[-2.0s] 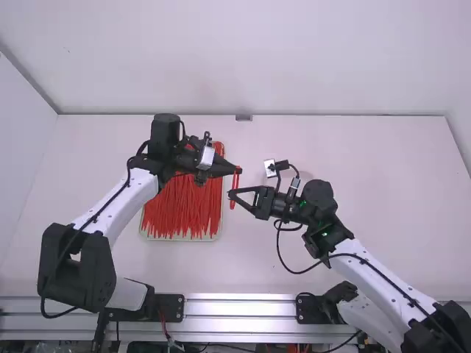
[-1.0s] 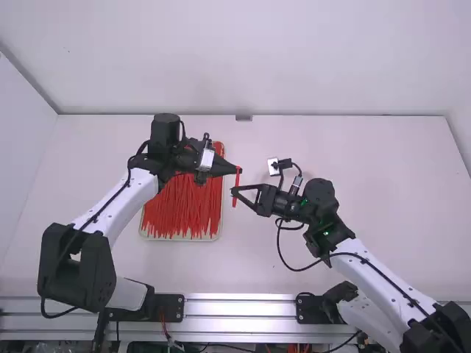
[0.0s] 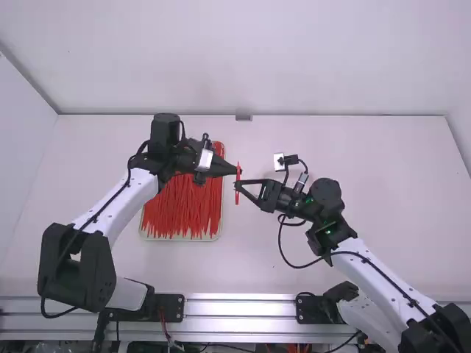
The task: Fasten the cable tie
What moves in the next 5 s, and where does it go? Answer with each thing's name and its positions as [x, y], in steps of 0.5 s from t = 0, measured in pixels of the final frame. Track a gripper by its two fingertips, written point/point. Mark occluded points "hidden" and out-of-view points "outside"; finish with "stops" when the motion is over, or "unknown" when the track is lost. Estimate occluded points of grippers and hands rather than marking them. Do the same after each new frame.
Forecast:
red cable tie: [238, 184] [238, 183] [241, 180] [243, 178] [244, 179] [248, 187] [248, 187] [247, 188] [248, 188] [251, 182] [257, 170]
robot's left gripper: [241, 171]/[241, 171] [244, 174]/[244, 174] [247, 174]/[247, 174] [248, 172]/[248, 172] [249, 173]/[249, 173] [254, 180]/[254, 180] [254, 180]/[254, 180] [254, 181]/[254, 181] [255, 181]/[255, 181] [255, 185]/[255, 185] [255, 193]/[255, 193]
robot's right gripper: [237, 183]/[237, 183] [236, 179]/[236, 179] [239, 176]/[239, 176] [243, 174]/[244, 174] [250, 166]/[254, 166] [252, 165]/[253, 164] [251, 166]/[252, 166] [251, 166]/[251, 166] [249, 165]/[249, 165] [253, 154]/[253, 154] [265, 135]/[265, 135]

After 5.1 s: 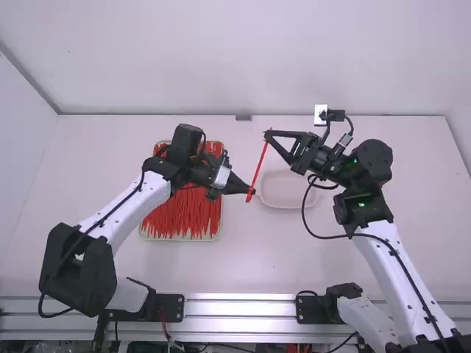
red cable tie: [259, 168] [261, 165] [263, 151] [263, 142] [262, 141] [265, 142] [269, 145] [273, 152] [286, 161] [288, 169] [286, 174]
robot's left gripper: [255, 192]/[255, 192] [255, 195]/[255, 195] [260, 174]/[260, 174] [261, 167]/[261, 167] [260, 171]/[260, 171] [262, 159]/[258, 181] [255, 140]/[261, 171] [231, 155]/[248, 174] [202, 161]/[220, 173] [202, 167]/[220, 179] [201, 168]/[219, 179]
robot's right gripper: [267, 133]/[267, 133] [278, 129]/[284, 126] [272, 151]/[281, 150] [255, 159]/[266, 156] [252, 155]/[254, 154] [254, 155]/[254, 155] [268, 153]/[268, 153] [268, 160]/[268, 160] [280, 168]/[280, 168] [289, 177]/[289, 177] [282, 177]/[308, 183]

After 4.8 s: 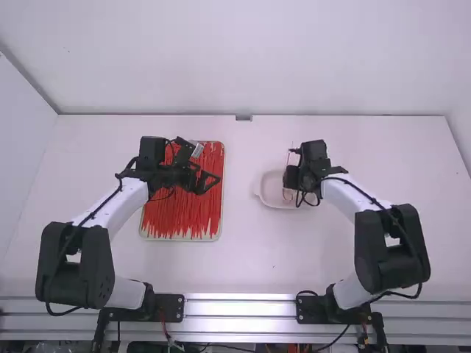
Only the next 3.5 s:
red cable tie: [288, 174] [282, 175] [277, 177] stops
robot's left gripper: [201, 167]/[220, 179] [191, 171]/[212, 179] [178, 169]/[202, 181] [173, 172]/[196, 180] [158, 175]/[176, 179] [152, 198]/[160, 199] [156, 205]/[156, 205] [153, 201]/[153, 201]
robot's right gripper: [284, 177]/[297, 180] [285, 178]/[312, 185] [276, 177]/[305, 181] [290, 173]/[316, 176] [326, 174]/[345, 175] [329, 200]/[336, 200] [330, 214]/[330, 214] [335, 205]/[335, 205]

